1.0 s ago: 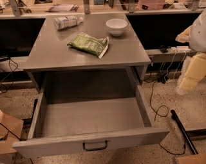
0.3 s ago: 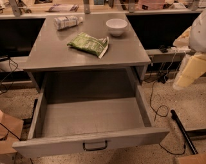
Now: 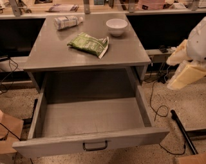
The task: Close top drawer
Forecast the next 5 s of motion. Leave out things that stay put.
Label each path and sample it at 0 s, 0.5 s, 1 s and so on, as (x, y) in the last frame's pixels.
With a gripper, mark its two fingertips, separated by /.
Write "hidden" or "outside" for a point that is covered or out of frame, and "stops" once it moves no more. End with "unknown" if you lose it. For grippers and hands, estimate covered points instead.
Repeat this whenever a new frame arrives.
grey drawer with black handle: (91, 110) (91, 110) (91, 110) (91, 110) (91, 110) (91, 108) (91, 102) (90, 97) (90, 83) stops
robot gripper with yellow fingers: (167, 62)/(169, 87) (158, 98)/(160, 102) (157, 114)/(159, 118) (151, 125)/(153, 129) (145, 137)/(147, 141) (141, 144)/(142, 147) (139, 141)/(140, 144) (137, 138)/(138, 142) (130, 123)/(131, 126) (129, 120)/(131, 123) (128, 110)/(129, 113)

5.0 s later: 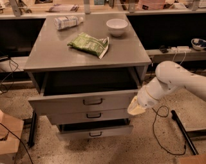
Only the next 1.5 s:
grey drawer with black handle: (90, 82) (90, 79) (89, 76) (89, 74)
robot gripper with yellow fingers: (128, 110)/(129, 113) (129, 99)/(130, 103) (130, 88)/(130, 93) (130, 81)/(131, 87)

